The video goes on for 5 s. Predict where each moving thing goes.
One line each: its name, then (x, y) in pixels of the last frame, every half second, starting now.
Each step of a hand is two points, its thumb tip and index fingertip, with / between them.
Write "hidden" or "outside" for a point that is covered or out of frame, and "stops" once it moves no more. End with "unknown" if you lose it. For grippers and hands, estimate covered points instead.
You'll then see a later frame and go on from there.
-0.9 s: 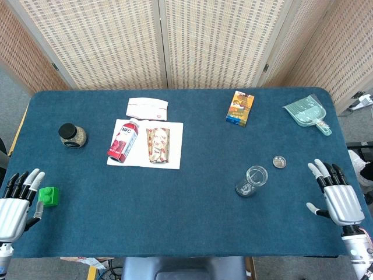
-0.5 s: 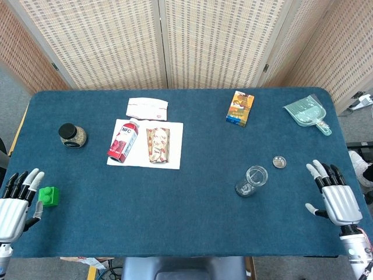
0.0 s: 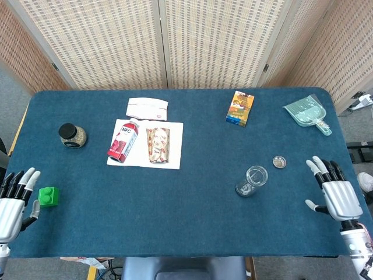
left robot hand: (37, 201)/(39, 172) (36, 200)/(37, 171) (34, 199)/(35, 170) (32, 199)/(33, 170) (31, 199)/(31, 169) (29, 199)/(29, 169) (28, 198)/(27, 169) (26, 199)/(26, 169) (25, 199)/(24, 169) stops
right robot hand: (307, 201)/(307, 161) (308, 188)/(305, 154) (303, 182)/(299, 166) (301, 174)/(298, 167) (298, 166)/(296, 160) (291, 163)/(289, 158) (287, 163)/(284, 158) (283, 163)/(281, 159) (281, 163)/(280, 160) (281, 163)/(280, 160) (282, 159)/(280, 155)

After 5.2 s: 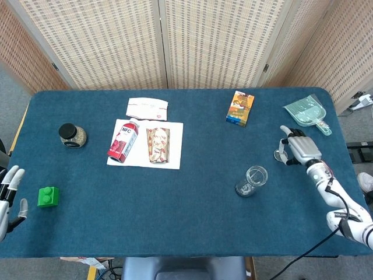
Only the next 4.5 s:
small round metal strainer: (280, 155) (279, 148) (264, 157) (257, 168) (257, 173) stops
left robot hand: (24, 199)/(23, 170) (27, 199)/(26, 170) (25, 198)/(24, 169) (22, 198)/(21, 169) (22, 198)/(20, 169) (22, 199)/(21, 169) (21, 199)/(19, 169) (22, 199)/(20, 169) (24, 199)/(23, 169) (33, 197)/(35, 168)
right robot hand: (282, 156)/(281, 152) (280, 149)/(279, 145) (266, 157)/(264, 154) (259, 169)/(257, 165) (258, 174)/(256, 170) (261, 175)/(258, 171) (260, 175)/(256, 169) (263, 180)/(250, 159) (283, 174)/(273, 136) (317, 191)/(318, 155)

